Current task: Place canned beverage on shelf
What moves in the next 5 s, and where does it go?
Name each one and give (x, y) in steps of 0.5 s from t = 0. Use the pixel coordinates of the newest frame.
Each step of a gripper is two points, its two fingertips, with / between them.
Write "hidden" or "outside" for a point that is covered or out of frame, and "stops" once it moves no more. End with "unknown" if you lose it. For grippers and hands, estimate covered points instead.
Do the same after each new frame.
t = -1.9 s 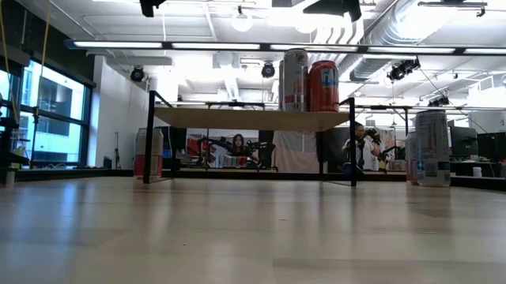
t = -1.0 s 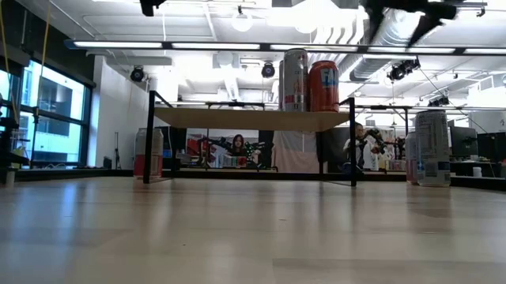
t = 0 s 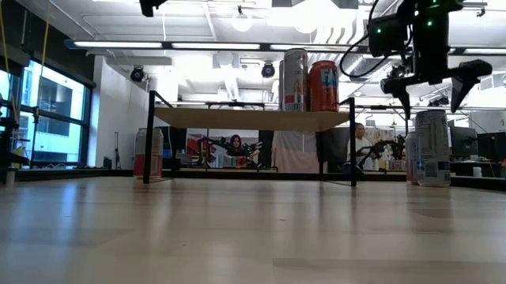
slim silver and blue can: (432, 148) (432, 148) (431, 143) (413, 104) (358, 23) (277, 24) (247, 12) (240, 8) (243, 7) (236, 15) (209, 21)
robot's left gripper: outside outside outside outside outside outside (238, 4)/outside (253, 8)/outside (252, 1)/outside (246, 15)/(245, 1) (203, 23)/(207, 16)
robot's right gripper: (409, 119)/(450, 113) (412, 132)/(455, 127) (417, 131)/(443, 129) (397, 86)/(418, 87) outside/(368, 2) outside outside outside outside outside outside

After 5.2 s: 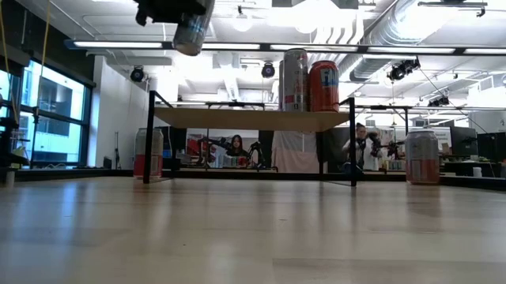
slim silver and blue can: (195, 19) (239, 37) (233, 58) (229, 75) stops
robot's left gripper: (194, 20)/(200, 14) (234, 41)/(242, 35) (225, 63)/(233, 57) (226, 84)/(234, 79) (225, 86)/(237, 80) (224, 87)/(237, 81) (219, 80)/(238, 68) (220, 80)/(240, 66) (221, 81)/(241, 67) (198, 73)/(220, 63) (182, 66)/(200, 46)
robot's right gripper: outside (333, 4)/(346, 11) (340, 10)/(358, 28) (330, 12)/(349, 29) stops

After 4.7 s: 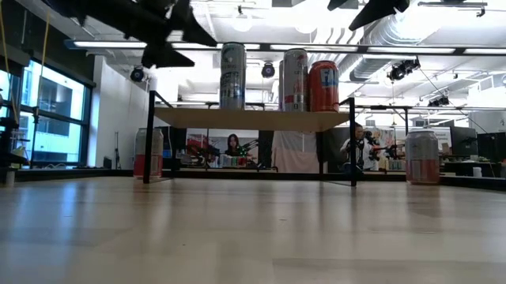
slim silver and blue can: (232, 77) (232, 77) (232, 77) (232, 77) (232, 77) (233, 77) (233, 77) (242, 78) (252, 83) (246, 99) (237, 99)
robot's left gripper: (196, 64)/(214, 47) (182, 64)/(200, 44) (181, 66)/(199, 47) (196, 62)/(202, 43) (206, 76)/(206, 74) (213, 79)/(213, 79) (218, 74)/(218, 74) (225, 72)/(225, 72) (238, 74)/(238, 74) (239, 78)/(239, 78) (243, 45)/(243, 44)

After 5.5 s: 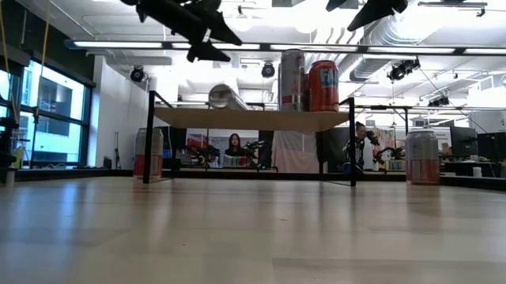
slim silver and blue can: (229, 99) (235, 99) (236, 100) (233, 101) (228, 49) (204, 56) (225, 73) (226, 73) (226, 74) stops
robot's left gripper: (230, 60)/(239, 46) (230, 92)/(248, 83) (236, 109)/(255, 101) (227, 113)/(237, 111) (225, 59)/(233, 53) (208, 66)/(214, 55) (227, 82)/(234, 74) (228, 82)/(235, 75) (228, 82)/(235, 76) (228, 83)/(235, 77) (228, 89)/(235, 83)
robot's right gripper: (329, 12)/(347, 31) (327, 16)/(347, 33) (327, 16)/(347, 33) (327, 16)/(347, 33) (327, 16)/(347, 33) (298, 7)/(321, 28) (270, 26)/(279, 32) (250, 51)/(250, 51) (245, 50)/(245, 50) (239, 44)/(239, 44) (239, 45)/(239, 45)

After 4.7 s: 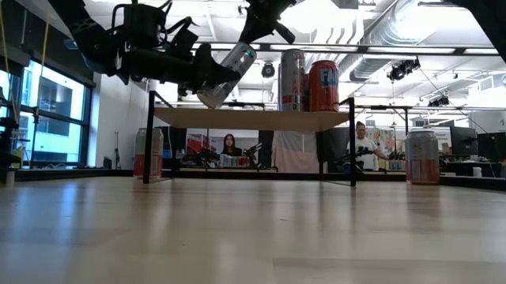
slim silver and blue can: (227, 76) (226, 78) (226, 81) (225, 81) (226, 79) (227, 79) (228, 77) (229, 77) (229, 77) (222, 76) (216, 75)
robot's right gripper: (239, 43)/(239, 43) (237, 43)/(237, 43) (239, 48)/(239, 48) (252, 53)/(252, 53) (253, 54)/(253, 54) (251, 53)/(251, 53) (245, 49)/(245, 49) (244, 47)/(244, 47) (242, 46)/(242, 46) (235, 44)/(235, 44) (226, 42)/(226, 42)

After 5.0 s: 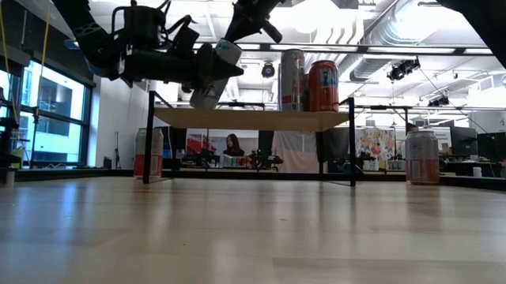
robot's left gripper: (229, 81)/(242, 72) (234, 70)/(247, 60) (236, 69)/(248, 58) (230, 71)/(245, 64) (226, 69)/(241, 62) (224, 67)/(239, 61) (224, 74)/(239, 68) (224, 74)/(239, 68) (222, 73)/(235, 64) (227, 76)/(237, 64) (231, 73)/(236, 67)
robot's right gripper: (226, 42)/(226, 42) (221, 42)/(221, 42) (221, 44)/(221, 44) (220, 50)/(220, 50) (231, 48)/(231, 48) (260, 15)/(260, 15) outside outside outside outside outside

